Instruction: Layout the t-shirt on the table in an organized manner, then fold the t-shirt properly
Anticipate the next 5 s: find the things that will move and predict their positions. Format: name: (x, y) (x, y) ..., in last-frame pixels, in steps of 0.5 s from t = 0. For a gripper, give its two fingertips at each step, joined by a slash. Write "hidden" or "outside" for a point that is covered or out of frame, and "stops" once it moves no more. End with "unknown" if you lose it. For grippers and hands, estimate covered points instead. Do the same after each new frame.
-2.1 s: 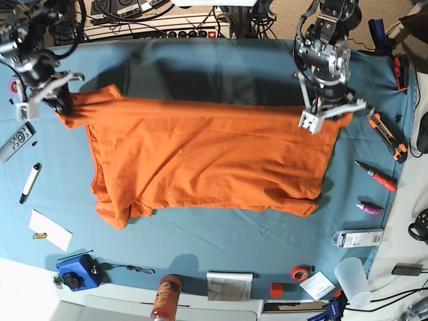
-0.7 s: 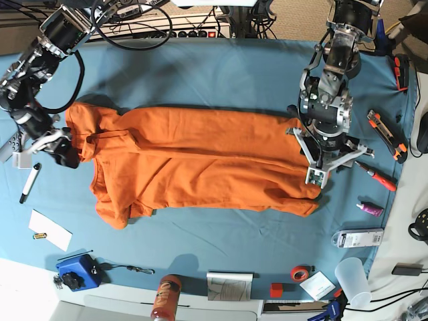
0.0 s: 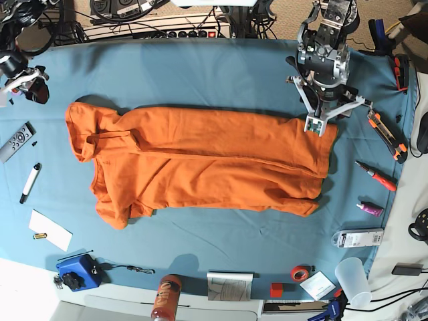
orange t-shirt: (198, 160) (198, 160) (198, 160) (198, 160) (198, 160) (197, 160) (194, 156) (190, 140) (189, 125) stops
robot's left gripper: (338, 122)/(322, 117) (341, 123)/(325, 118) (323, 136)/(307, 131) (349, 142)/(334, 142) (343, 137)/(330, 139) (321, 135)/(320, 135) (317, 126)/(316, 126) (322, 105)/(321, 105) (324, 92)/(322, 92) (343, 93)/(329, 91) (357, 113)/(341, 111)
robot's right gripper: (51, 97)/(44, 95) (86, 108)/(82, 105) (93, 115)/(93, 115) (90, 115)/(89, 115) (90, 114)/(90, 114) (83, 115)/(83, 115) (56, 117)/(56, 116) (51, 86)/(51, 86) (48, 70)/(48, 70) (34, 95)/(29, 93) (36, 188)/(29, 189)

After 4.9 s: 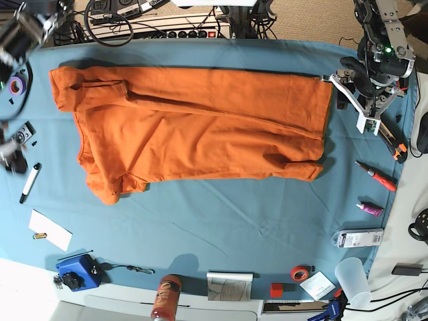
orange t-shirt: (189, 124) (189, 124) (189, 124) (189, 124) (189, 124) (189, 124) (189, 124) (188, 124) (193, 133) stops
robot's left gripper: (357, 113)/(341, 111) (357, 116)/(341, 114) (357, 116)/(341, 114) (357, 117)/(341, 115) (358, 122)/(342, 120) (354, 123)/(338, 121) (352, 123)/(336, 121) (352, 123)/(336, 121) (348, 155)/(327, 148) (327, 183)/(310, 171) (312, 189)/(298, 176)
robot's right gripper: (29, 166)/(22, 166) (74, 208)/(67, 209) (99, 190)/(92, 192) (84, 192)/(84, 192) (60, 214)/(60, 214) (79, 191)/(69, 190) (107, 180)/(99, 180) (86, 184)/(85, 184) (77, 188)/(76, 188) (79, 177)/(78, 177) (79, 176)/(78, 176)

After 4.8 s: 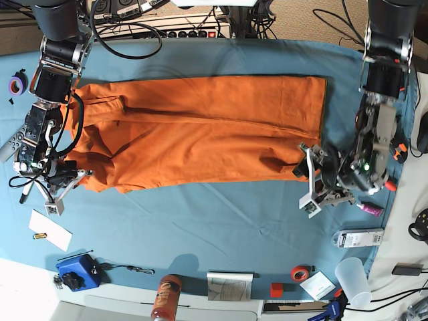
orange t-shirt: (195, 133) (195, 133) (195, 133) (195, 133) (196, 137) (199, 142) (197, 136) (195, 128) (197, 124) stops
robot's left gripper: (309, 192)/(295, 178) (310, 183)/(296, 171) (305, 183)/(297, 177) (301, 187)/(299, 186) (302, 190)/(301, 189) (316, 206)/(315, 206) (317, 186)/(316, 185) (314, 159)/(312, 158) (327, 150)/(325, 150) (326, 143)/(325, 142) (336, 139)/(320, 133)
robot's right gripper: (79, 176)/(78, 176) (79, 176)/(78, 176) (79, 176)/(78, 176) (79, 176)/(78, 176) (79, 176)/(78, 176) (79, 176)/(78, 176) (68, 180)/(67, 180) (58, 149)/(57, 149) (65, 116)/(64, 117) (70, 102)/(69, 102) (78, 104)/(74, 104)

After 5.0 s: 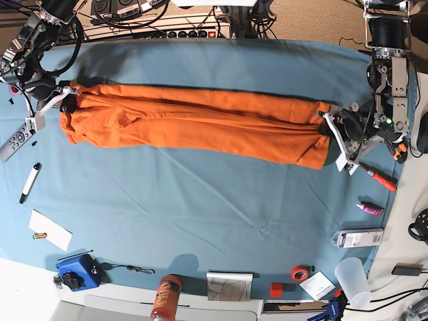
orange t-shirt: (198, 122) (199, 122) (199, 122) (198, 122) (214, 124) (233, 126) (211, 124) (200, 123) stops
robot's left gripper: (336, 139)/(320, 133) (344, 158)/(324, 151) (341, 148)/(322, 149) (318, 140)/(306, 144) (326, 137)/(324, 137) (354, 151)/(352, 150) (299, 139)/(296, 138) (250, 140)/(248, 139) (277, 161)/(255, 153) (276, 137)/(267, 134) (276, 136)/(267, 133)
robot's right gripper: (78, 104)/(74, 104) (80, 102)/(74, 102) (80, 101)/(74, 101) (80, 101)/(74, 101) (80, 107)/(74, 106) (77, 133)/(72, 132) (78, 131)/(73, 131) (78, 131)/(73, 130) (78, 131)/(73, 130) (78, 131)/(73, 131) (93, 135)/(83, 136)

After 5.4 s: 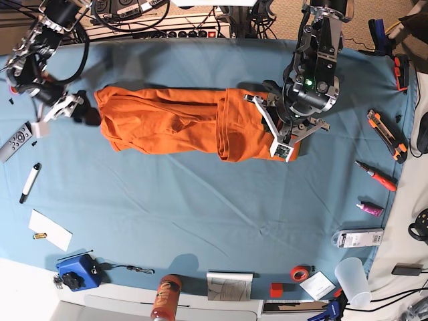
orange t-shirt: (199, 123) (200, 123) (202, 123) (176, 125) (139, 128) (150, 128) (166, 128) (172, 125) (175, 122) (176, 122) (184, 122)
robot's left gripper: (276, 137)/(267, 134) (276, 138)/(267, 135) (275, 138)/(266, 135) (259, 139)/(250, 136) (280, 142)/(270, 139) (337, 144)/(328, 144) (337, 144)/(328, 145) (337, 144)/(328, 145) (336, 141)/(327, 141) (270, 143)/(261, 139) (224, 131)/(216, 124)
robot's right gripper: (103, 116)/(93, 114) (138, 124)/(130, 122) (143, 123)/(142, 123) (95, 128)/(93, 128) (62, 144)/(60, 144) (127, 147)/(125, 148) (180, 146)/(178, 148) (206, 137)/(198, 144) (185, 159)/(185, 159) (181, 121)/(181, 121) (197, 137)/(196, 137)

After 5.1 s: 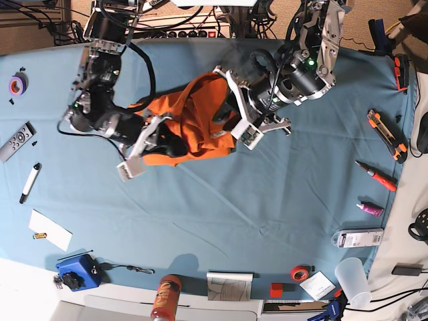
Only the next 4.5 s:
orange t-shirt: (185, 122) (185, 122) (186, 122) (178, 126) (170, 131) (178, 121) (188, 114) (196, 126) (188, 142) (177, 157)
robot's left gripper: (224, 132)/(216, 125) (230, 143)/(208, 131) (244, 122)/(218, 119) (220, 122)/(201, 122) (202, 131)/(197, 130) (198, 113)/(193, 112) (230, 115)/(225, 113) (239, 143)/(235, 139) (215, 180)/(213, 175) (182, 198)/(180, 192)
robot's right gripper: (187, 144)/(187, 144) (120, 150)/(120, 150) (113, 147)/(113, 147) (100, 146)/(100, 146) (100, 141)/(100, 141) (93, 153)/(92, 153) (130, 126)/(129, 126) (155, 104)/(155, 104) (147, 106)/(147, 106) (133, 107)/(133, 107)

